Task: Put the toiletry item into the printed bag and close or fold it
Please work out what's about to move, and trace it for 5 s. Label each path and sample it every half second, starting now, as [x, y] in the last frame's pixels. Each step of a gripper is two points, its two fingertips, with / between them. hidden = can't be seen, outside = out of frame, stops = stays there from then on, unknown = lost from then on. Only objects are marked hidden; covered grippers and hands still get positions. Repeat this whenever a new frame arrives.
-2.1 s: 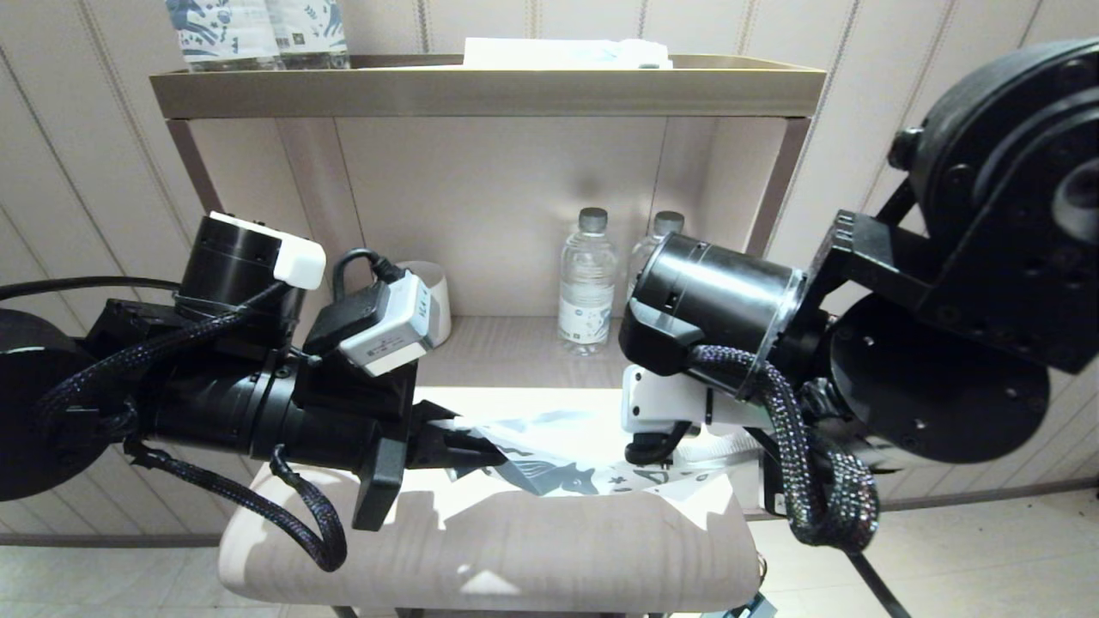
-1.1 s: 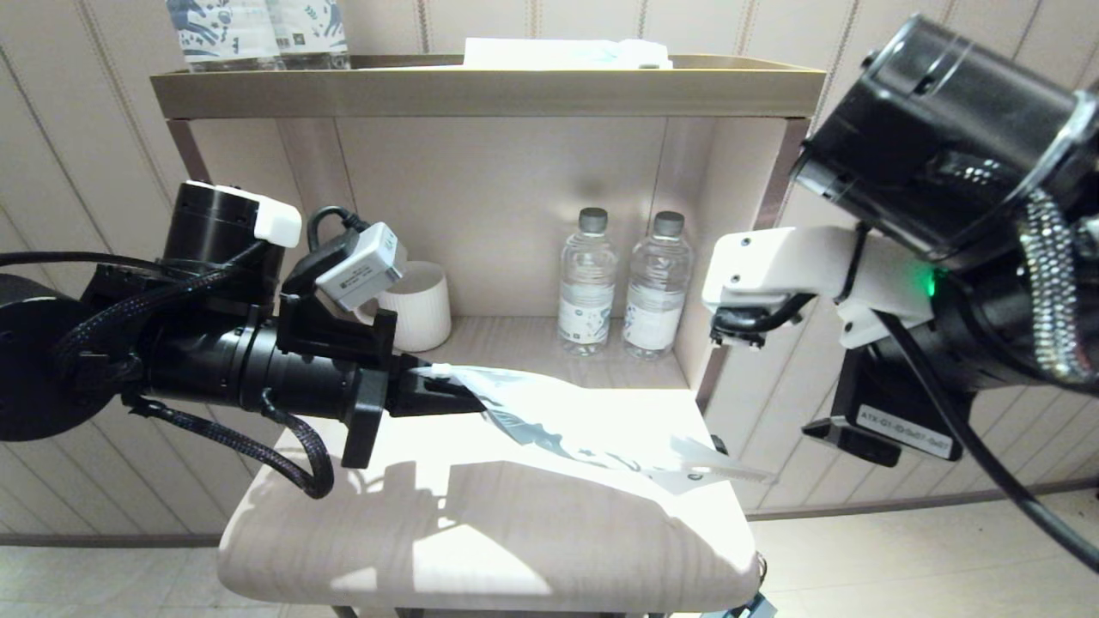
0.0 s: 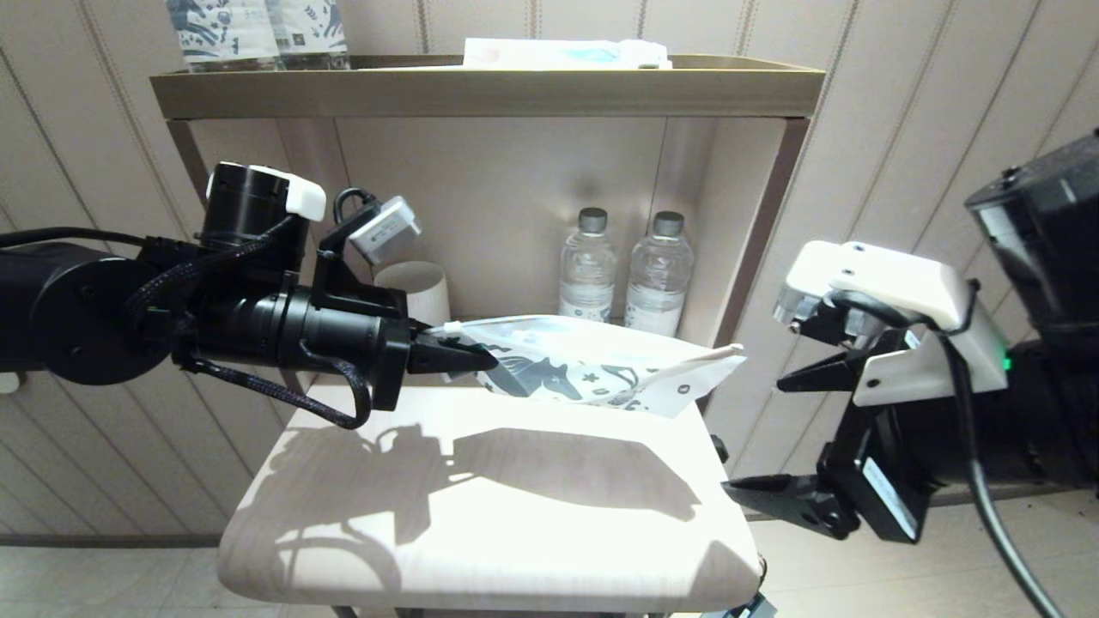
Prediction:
robot's right gripper: [725, 495]/[780, 387] [685, 463]/[733, 366] [660, 444]/[704, 362] [660, 448]/[706, 360] [719, 457]/[767, 353] [691, 444]/[741, 348] [662, 404]/[694, 353] [653, 415]/[698, 344] [651, 416]/[699, 343] [677, 378]/[679, 375] [679, 360]/[681, 357]

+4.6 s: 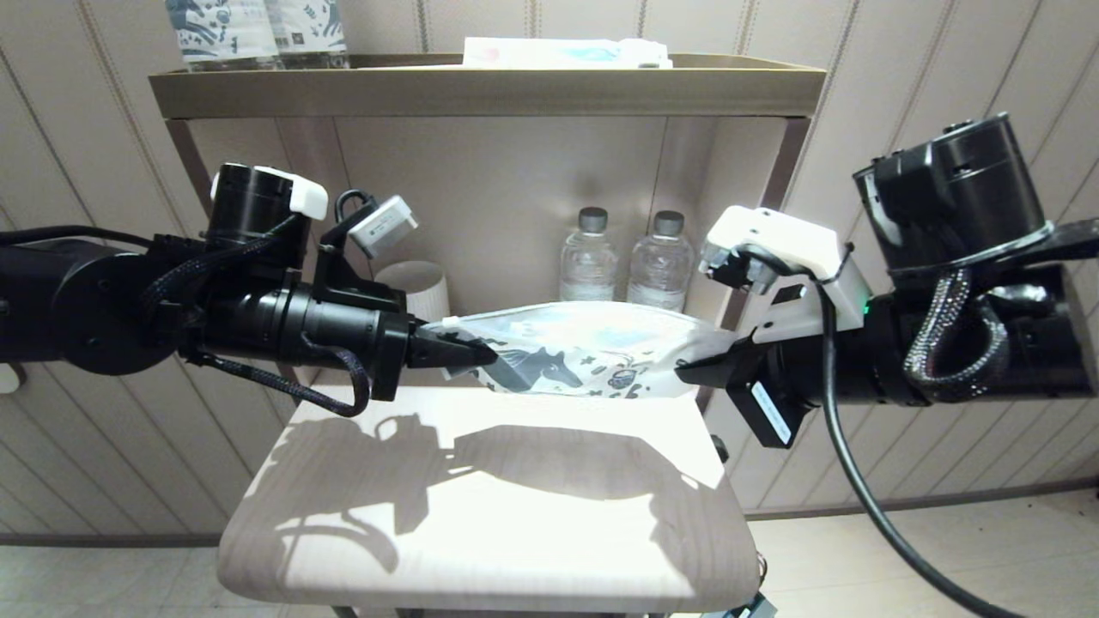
white zip bag with blue horse print: [579, 350] [583, 354] [587, 358] [587, 362] [590, 367] [586, 382] stops
robot's left gripper: [496, 351]/[497, 352] [502, 362]/[503, 363] [502, 359]/[503, 360] [501, 359]/[502, 360] [501, 360]/[501, 361] [501, 375]/[502, 376] [498, 375]/[499, 376] [498, 372]/[499, 373] [500, 381]/[501, 382] stops
robot's right gripper: [677, 376]/[679, 373] [681, 357]/[683, 354] [685, 380]/[687, 378] [673, 398]/[686, 376] [667, 413]/[705, 346] [675, 373]/[729, 288] [539, 356]/[608, 264] [438, 389]/[514, 298] [408, 387]/[488, 302] [408, 398]/[485, 312] [409, 403]/[486, 316]

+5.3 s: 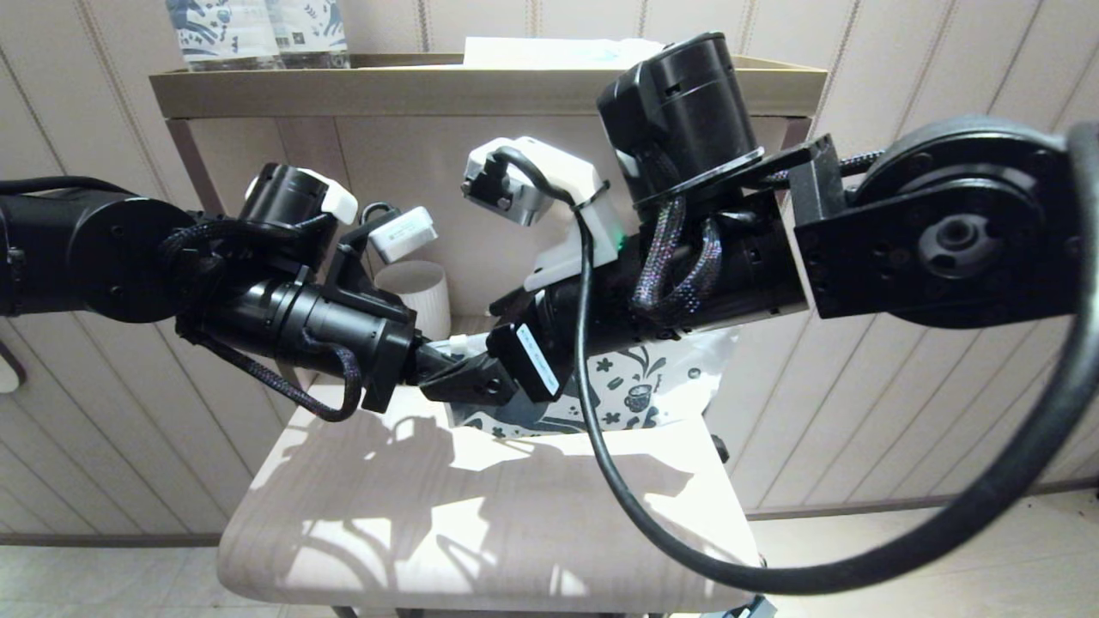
robot's right gripper: [411, 398]/[487, 312] [414, 396]/[490, 311] [416, 399]/[492, 314] [424, 399]/[498, 314] [439, 371]/[483, 322] [460, 349]/[463, 346] [463, 346]/[465, 344] [435, 369]/[482, 320] [419, 376]/[485, 308] [431, 372]/[482, 319] [421, 379]/[488, 311]

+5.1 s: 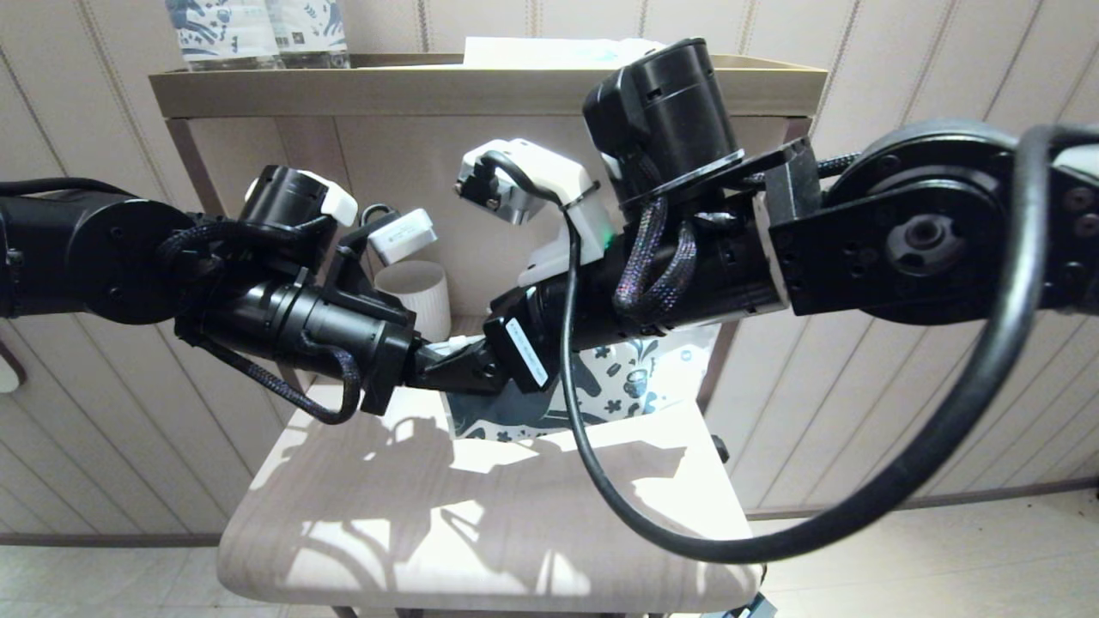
robot's right gripper: [419, 379]/[488, 309] [418, 384]/[491, 310] [453, 344]/[459, 338] [455, 345]/[457, 343] [453, 346]/[456, 344] [431, 371]/[470, 336] [411, 377]/[480, 316] [416, 379]/[482, 319] [408, 390]/[485, 318] stops

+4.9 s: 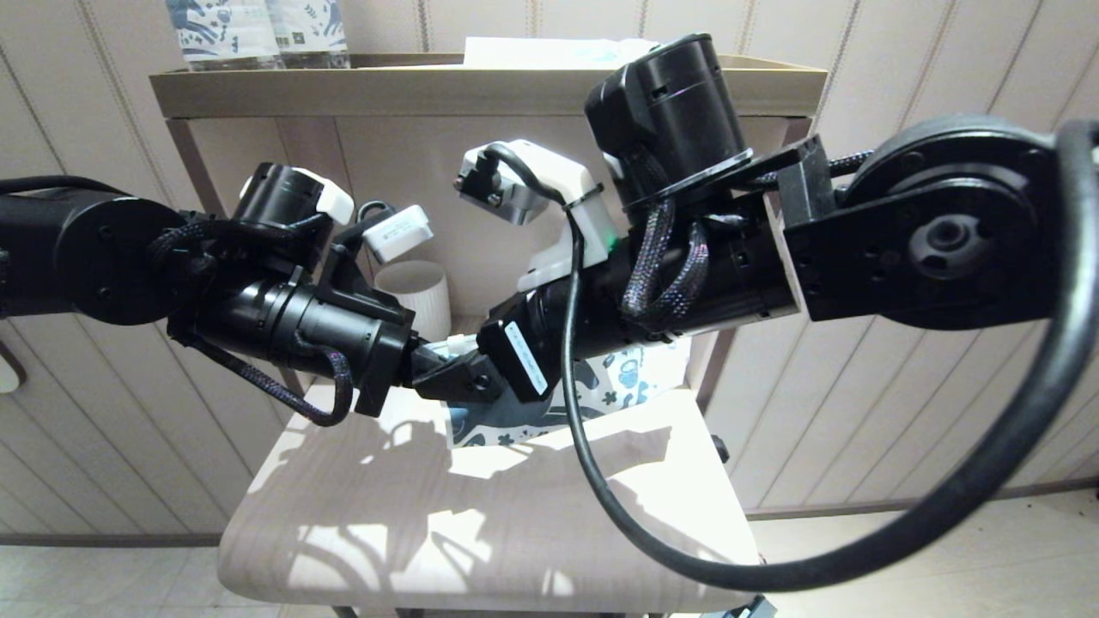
white zip bag with blue horse print: [568, 376] [577, 373] [597, 389] [596, 388] [597, 394] [599, 401] [596, 405] [596, 405] [592, 400] [584, 395] [570, 379]
robot's left gripper: [500, 384]/[500, 385] [500, 385]/[500, 386] [500, 385]/[500, 387] [501, 385]/[501, 386] [501, 383]/[502, 384] [500, 380]/[500, 381] [499, 381]/[500, 382] [500, 382]/[501, 383] [500, 382]/[500, 383] [498, 378]/[499, 379] [492, 364]/[492, 365]
robot's right gripper: [405, 395]/[487, 317] [429, 364]/[457, 338] [442, 358]/[447, 353] [487, 343]/[492, 339] [582, 342]/[585, 338] [694, 362]/[697, 358] [707, 366]/[710, 362] [723, 367]/[726, 363] [689, 368]/[716, 335] [686, 379]/[730, 326] [784, 407]/[824, 330]

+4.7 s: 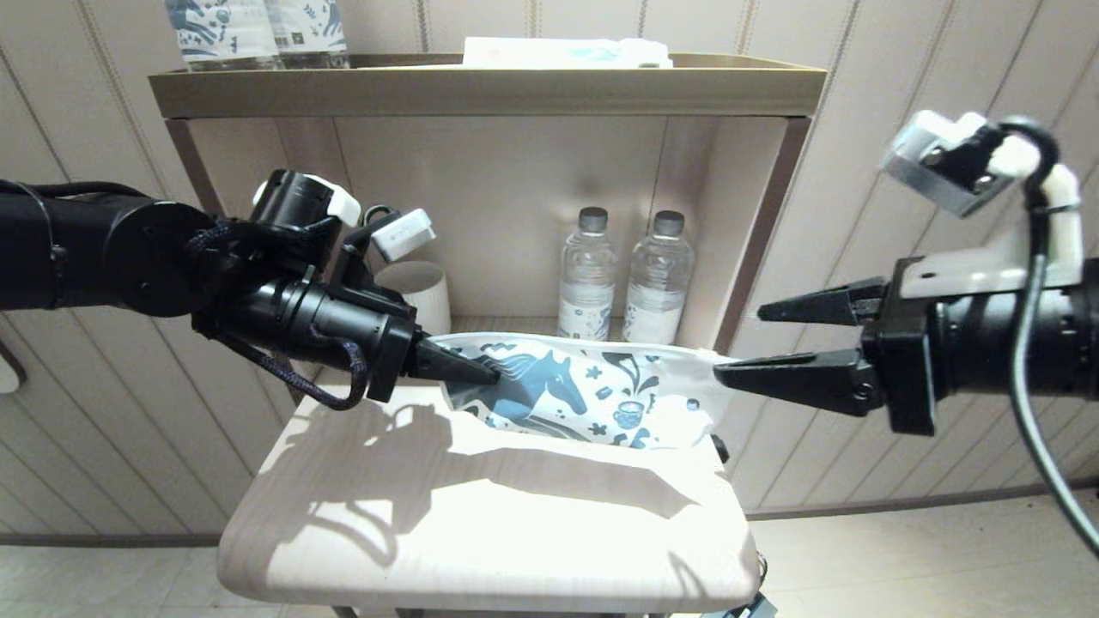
white zip bag with blue horse print: [577, 391] [564, 369] [558, 389] [552, 412] stops
robot's left gripper: [496, 373]/[497, 374] [485, 361]/[485, 362] [482, 366]/[483, 367] [469, 358]/[483, 372] [412, 358]/[425, 380] [215, 475]/[216, 477] outside outside outside outside outside
robot's right gripper: [715, 377]/[760, 315] [826, 414]/[866, 334] [879, 404]/[886, 386] [885, 406]/[886, 403] [891, 410]/[893, 407] [998, 445]/[999, 442] outside outside outside stops

